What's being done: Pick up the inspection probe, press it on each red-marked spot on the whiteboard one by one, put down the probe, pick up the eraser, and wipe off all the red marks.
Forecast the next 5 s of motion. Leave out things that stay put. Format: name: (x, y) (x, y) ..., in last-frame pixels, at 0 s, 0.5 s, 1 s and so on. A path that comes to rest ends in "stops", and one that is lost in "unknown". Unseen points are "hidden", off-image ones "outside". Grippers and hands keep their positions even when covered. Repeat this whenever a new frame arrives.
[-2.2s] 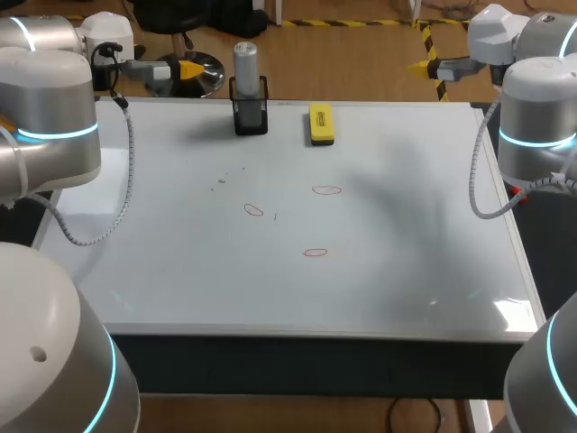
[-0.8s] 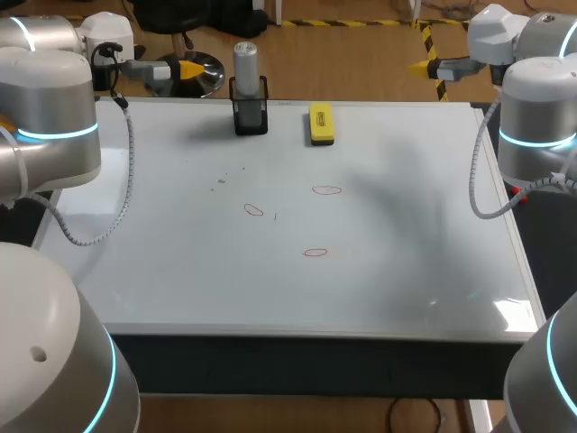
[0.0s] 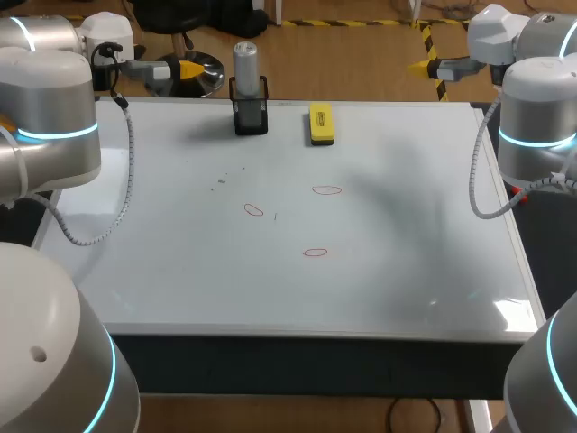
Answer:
silver cylindrical inspection probe: (248, 86) (248, 86) (248, 86) (248, 86) (248, 86) (248, 86) (248, 86) (248, 86) (250, 86) (249, 70) (247, 53)
robot's left gripper: (170, 57) (170, 57) (185, 53) (205, 49) (237, 55) (252, 65) (258, 70) (258, 71) (259, 69) (258, 52) (256, 33)

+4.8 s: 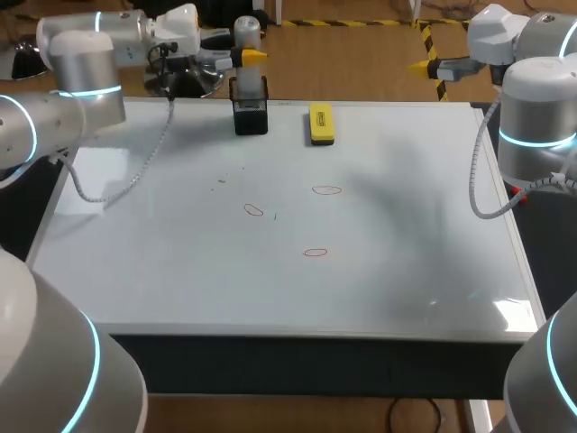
silver cylindrical inspection probe: (249, 61) (243, 40) (237, 35) (227, 58) (221, 79) (198, 92) (186, 96) (177, 99) (172, 100) stops
robot's left gripper: (258, 43) (253, 21) (249, 13) (238, 34) (233, 59) (209, 73) (188, 78) (181, 80) stops
robot's right gripper: (437, 48) (437, 48) (437, 48) (437, 48) (437, 48) (437, 48) (437, 48) (437, 48) (437, 48) (405, 53) (366, 50)

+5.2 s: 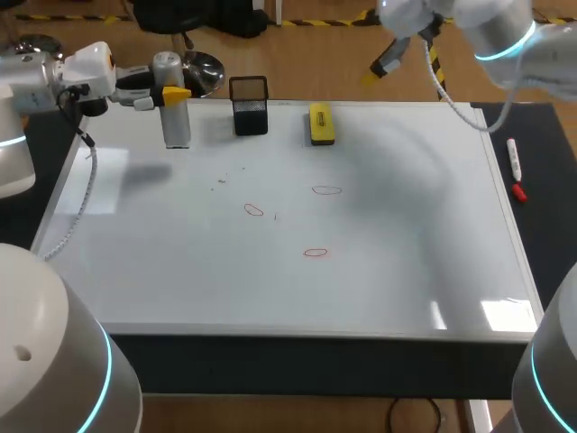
robot's right gripper: (355, 56) (342, 73) (337, 83) (331, 87) (323, 94) (322, 101) (322, 107) (320, 113) (320, 118) (323, 118) (328, 111)

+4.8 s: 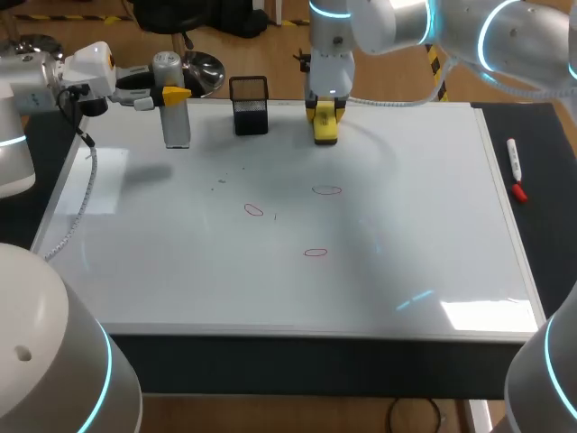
silver cylindrical inspection probe: (172, 100) (172, 100) (172, 100) (172, 100) (172, 100) (172, 100) (180, 105) (198, 118) (217, 130) (231, 142) (238, 153)
yellow whiteboard eraser: (325, 123) (329, 99) (347, 85) (375, 91) (403, 104) (419, 112) stops
robot's left gripper: (181, 79) (181, 79) (181, 79) (181, 79) (181, 79) (181, 79) (181, 79) (181, 79) (211, 103) (250, 126) (260, 143)
robot's right gripper: (326, 117) (332, 95) (353, 79) (383, 84) (415, 100) (433, 111) stops

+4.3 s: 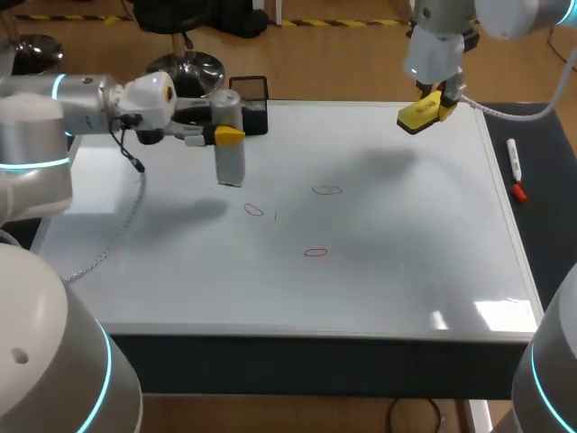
silver cylindrical inspection probe: (228, 138) (235, 149) (242, 159) (248, 168) (246, 160) (240, 149) (215, 125) (190, 101) (178, 89) stops
yellow whiteboard eraser: (422, 113) (422, 113) (422, 113) (422, 113) (422, 113) (422, 113) (422, 113) (422, 113) (422, 113) (415, 113) (389, 122)
robot's left gripper: (240, 118) (259, 138) (260, 149) (258, 152) (258, 150) (252, 132) (220, 102) (196, 76) (185, 69) stops
robot's right gripper: (434, 109) (434, 109) (434, 109) (434, 109) (434, 109) (434, 109) (434, 109) (434, 109) (434, 109) (434, 109) (401, 114)

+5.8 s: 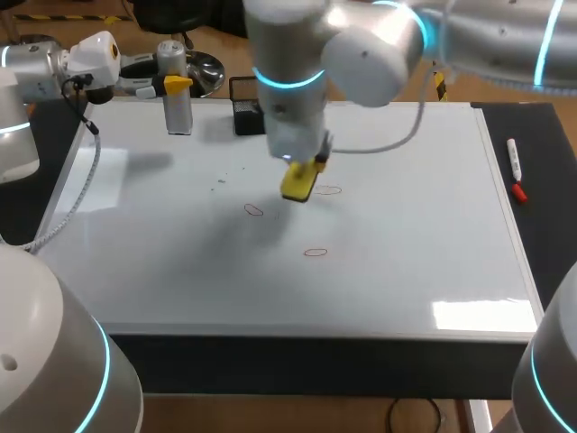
yellow whiteboard eraser: (301, 178) (263, 193) (251, 199) (239, 206) (238, 210) (245, 211) (263, 213) (276, 203) (294, 178) (340, 159) (376, 148)
robot's right gripper: (307, 165) (269, 179) (254, 186) (242, 192) (241, 199) (250, 202) (271, 204) (281, 201) (293, 170) (349, 149) (411, 139)

